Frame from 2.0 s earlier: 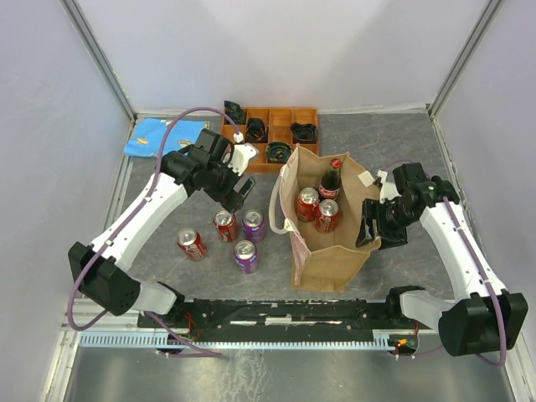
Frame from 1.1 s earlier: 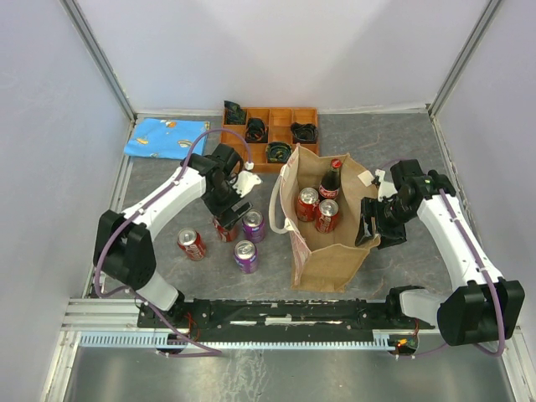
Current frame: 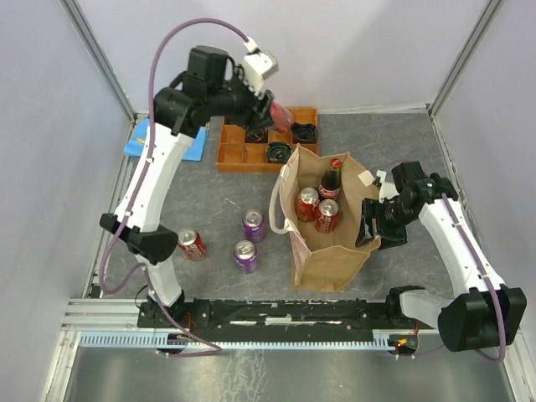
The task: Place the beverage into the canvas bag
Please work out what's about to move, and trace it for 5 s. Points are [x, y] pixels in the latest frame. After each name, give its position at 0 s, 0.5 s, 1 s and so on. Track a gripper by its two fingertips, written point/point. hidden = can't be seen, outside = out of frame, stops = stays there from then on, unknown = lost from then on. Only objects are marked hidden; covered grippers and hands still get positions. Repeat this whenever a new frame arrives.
red soda can: [278, 117] [319, 190] [308, 210] [305, 220] [306, 223] stops
robot's left gripper: [261, 107]/[276, 123] [308, 172]/[314, 192] [303, 193]/[307, 211] [300, 204]/[304, 221] [301, 210]/[306, 227] [303, 210]/[309, 227] [297, 209]/[306, 231] [300, 200]/[310, 223] [292, 147]/[311, 166] [180, 167]/[206, 169] [174, 217]/[198, 225]

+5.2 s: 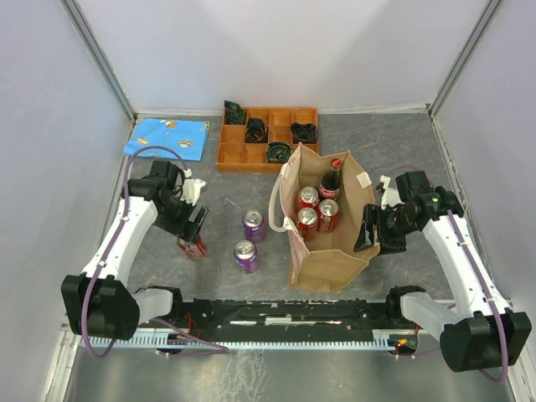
red soda can: [192, 244] [193, 243] [195, 242] [194, 242] [195, 235] [234, 167] [314, 164] [335, 217] [334, 231] [327, 235] [327, 236]
robot's left gripper: [174, 231]/[196, 242] [181, 237]/[194, 245] [182, 231]/[203, 244] [185, 231]/[203, 243] [184, 233]/[200, 243] [195, 116]/[214, 128] [313, 159]/[324, 180] [333, 208]/[338, 230] [332, 213]/[335, 234] [325, 222]/[328, 242] [325, 226]/[328, 246]
robot's right gripper: [355, 249]/[374, 252] [355, 249]/[374, 252] [355, 249]/[374, 252] [355, 249]/[374, 252] [355, 249]/[374, 252] [356, 249]/[374, 252] [357, 251]/[376, 254] [367, 248]/[388, 250] [376, 248]/[399, 250] [377, 248]/[400, 250] [380, 246]/[404, 247]

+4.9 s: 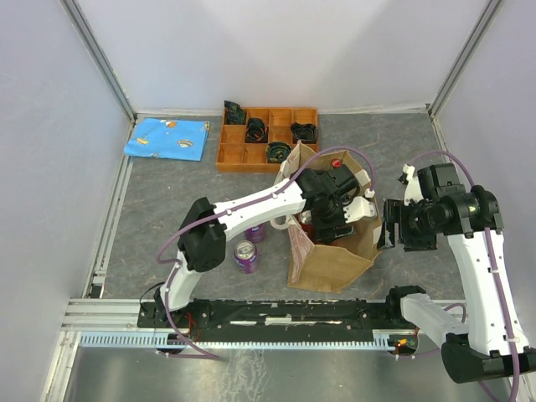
robot's left gripper: [326, 224]/[328, 244] [325, 227]/[328, 246] [325, 226]/[329, 250] [330, 214]/[337, 242] [304, 164]/[322, 191] [195, 167]/[224, 181] [166, 203]/[197, 207] [164, 202]/[194, 202] [168, 201]/[197, 201] [171, 201]/[200, 200] [173, 201]/[201, 200]
robot's right gripper: [379, 246]/[403, 248] [381, 246]/[405, 247] [381, 246]/[405, 248] [381, 245]/[405, 247] [384, 201]/[408, 202] [312, 120]/[334, 115] [237, 184]/[255, 169] [245, 219]/[263, 204] [242, 219]/[261, 206] [240, 220]/[258, 207] [240, 233]/[258, 218]

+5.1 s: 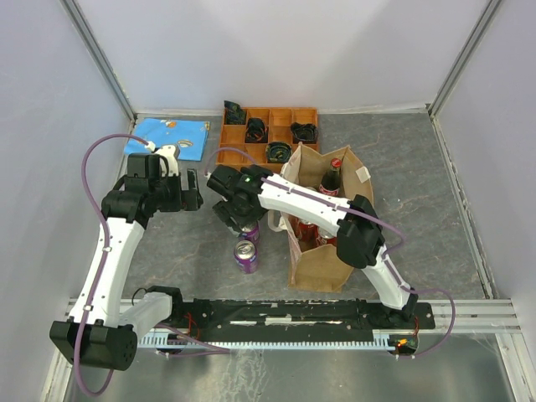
purple soda can: [249, 230] [248, 227] [232, 201] [254, 157] [313, 187] [322, 212] hidden hidden hidden hidden hidden
robot's left gripper: [173, 201]/[201, 200] [173, 201]/[201, 200] [176, 202]/[204, 200] [196, 192]/[220, 192] [254, 189]/[274, 196] [271, 183]/[291, 190] stops
robot's right gripper: [241, 233]/[258, 218] [244, 231]/[259, 218] [227, 198]/[244, 185] [254, 149]/[277, 138] [324, 167]/[350, 160] [305, 215]/[327, 207] [295, 247]/[317, 238] [296, 252]/[317, 245] [295, 257]/[316, 250] [299, 257]/[320, 252] [298, 264]/[317, 258]

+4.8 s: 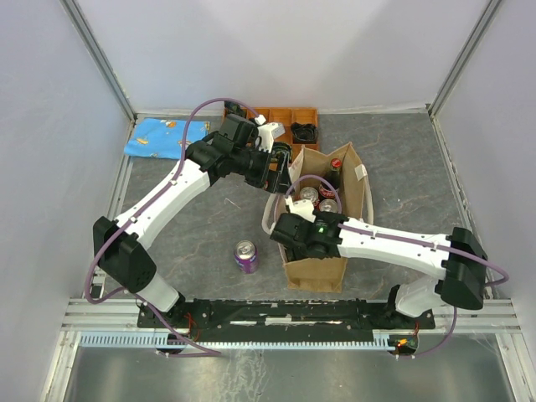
robot's left gripper: [274, 186]/[294, 193] [274, 185]/[294, 192] [272, 185]/[293, 192] [272, 184]/[292, 191] [273, 181]/[293, 189] [275, 171]/[295, 181] [273, 173]/[293, 183] [268, 169]/[289, 180] [238, 155]/[261, 162] [212, 187]/[226, 214] [220, 203]/[232, 230]
robot's right gripper: [297, 262]/[317, 257] [298, 264]/[317, 258] [298, 264]/[317, 258] [296, 264]/[320, 255] [298, 259]/[324, 249] [305, 255]/[332, 245] [313, 247]/[341, 240] [308, 231]/[337, 226] [304, 196]/[335, 189] [312, 178]/[345, 171] [325, 169]/[358, 163]

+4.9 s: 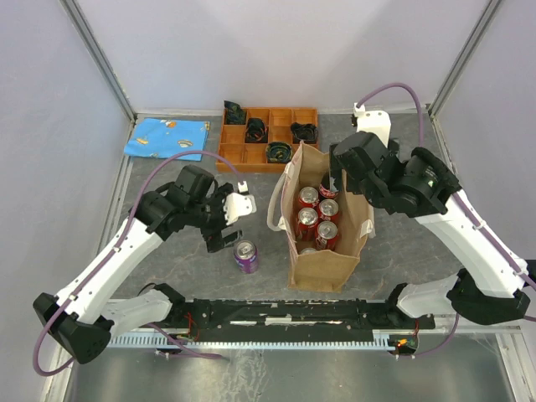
purple soda can: [245, 256] [245, 256] [245, 256] [245, 256] [246, 257] [242, 251] [244, 202] [288, 148] [328, 195] [336, 240] hidden
robot's left gripper: [228, 213]/[234, 243] [167, 188]/[191, 191] [163, 189]/[185, 184] [166, 191]/[188, 186] [167, 190]/[188, 186] [168, 190]/[189, 185] [170, 189]/[190, 184] [210, 183]/[229, 183] [251, 168]/[269, 171] [260, 167]/[277, 171] [261, 167]/[279, 172]
robot's right gripper: [338, 174]/[373, 171] [243, 196]/[266, 176] [236, 257]/[253, 233] [237, 264]/[254, 241] [240, 262]/[254, 244] [242, 259]/[256, 243] [219, 206]/[236, 191] [287, 132]/[313, 122] [327, 191]/[352, 182] [330, 241]/[354, 233] [323, 252]/[347, 247]

